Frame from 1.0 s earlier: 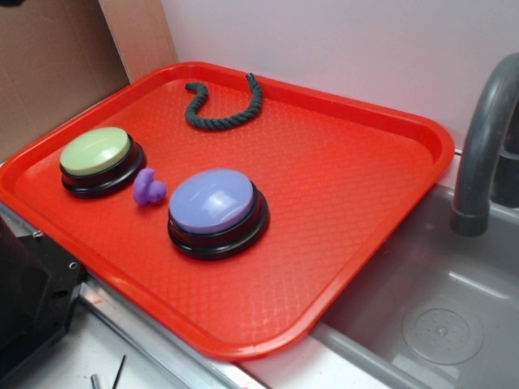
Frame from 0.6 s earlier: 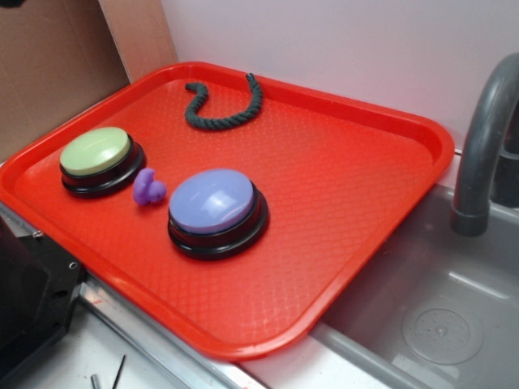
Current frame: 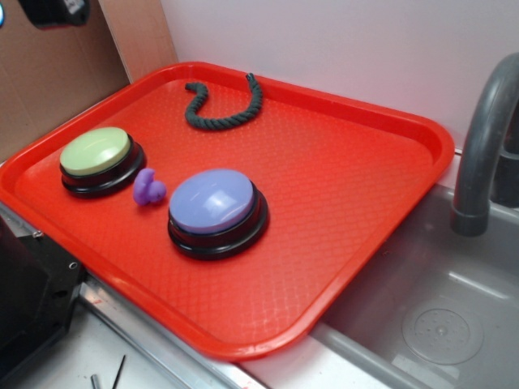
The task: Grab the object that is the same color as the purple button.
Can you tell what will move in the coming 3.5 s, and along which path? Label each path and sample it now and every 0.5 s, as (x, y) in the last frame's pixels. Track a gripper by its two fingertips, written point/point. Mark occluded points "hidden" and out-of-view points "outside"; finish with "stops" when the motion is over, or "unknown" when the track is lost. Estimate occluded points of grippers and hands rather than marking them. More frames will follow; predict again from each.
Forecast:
small purple toy duck: (148, 188) (148, 188) (148, 188) (150, 187) (160, 184) (145, 170) (135, 89) (122, 26)
robot's right gripper: outside/(69, 23) (47, 93)/(122, 67) (94, 148)/(160, 121) (112, 187)/(173, 164) (136, 199)/(182, 183) (140, 188)/(168, 177) (142, 95)/(171, 91) (129, 13)/(151, 13)

